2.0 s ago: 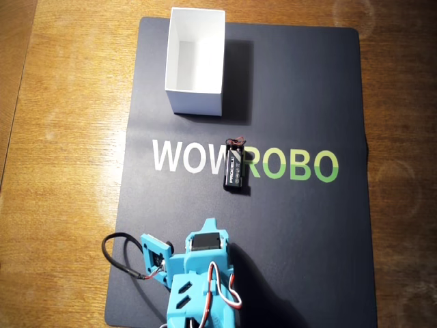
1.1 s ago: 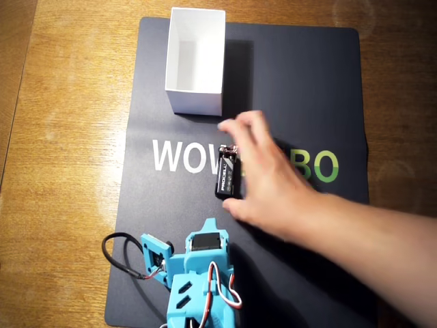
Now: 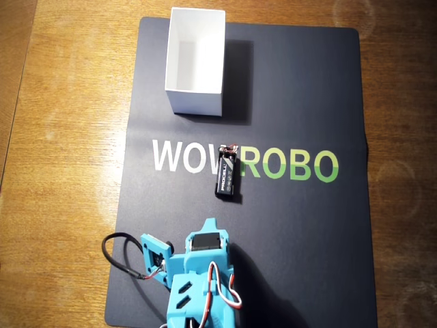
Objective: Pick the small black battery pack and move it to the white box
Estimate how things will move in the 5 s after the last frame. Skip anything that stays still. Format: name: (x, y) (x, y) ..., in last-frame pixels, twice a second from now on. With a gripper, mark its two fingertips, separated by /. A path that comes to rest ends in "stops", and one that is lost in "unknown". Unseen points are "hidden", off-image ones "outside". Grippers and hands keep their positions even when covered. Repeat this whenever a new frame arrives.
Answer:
blue robot gripper: (210, 219)/(210, 225) (210, 219)/(210, 225) (210, 219)/(210, 224) (208, 203)/(211, 207) (207, 155)/(214, 158) (210, 146)/(218, 147) (216, 150)/(227, 152) (213, 155)/(242, 159) (212, 163)/(250, 167) (208, 167)/(244, 171) (206, 168)/(241, 171)

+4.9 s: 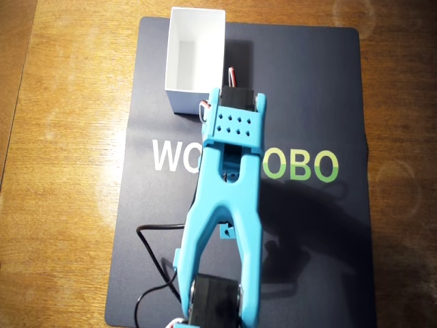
blue robot gripper: (206, 166)/(241, 169) (208, 174)/(240, 176) (209, 176)/(240, 179) (209, 171)/(239, 174) (212, 171)/(238, 173) (215, 171)/(236, 173) (216, 171)/(236, 173) (216, 171)/(236, 173) (216, 171)/(236, 174) (216, 166)/(236, 170) (216, 162)/(236, 165)

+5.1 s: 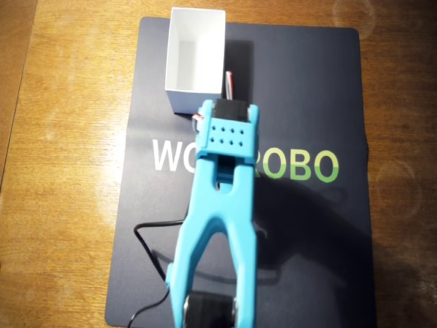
black battery pack: hidden hidden hidden hidden (194, 35) (195, 41) (197, 45) (198, 49) stops
blue robot gripper: (216, 161)/(236, 165) (180, 84)/(202, 93) (165, 30)/(185, 43) (174, 28)/(192, 43) (185, 27)/(202, 45) (186, 31)/(202, 49) (186, 32)/(202, 54) (186, 33)/(203, 58) (184, 32)/(201, 59) (179, 28)/(195, 56) (164, 17)/(180, 55)

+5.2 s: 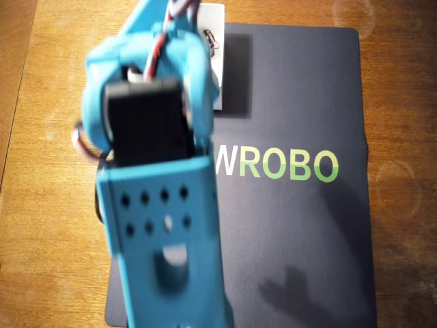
blue robot gripper: (155, 10)/(172, 55) (177, 85)/(187, 119) (196, 149)/(199, 174) (201, 173)/(203, 191) (206, 197)/(207, 207) (207, 204)/(208, 213) (208, 217)/(208, 222) (208, 225)/(208, 230) stops

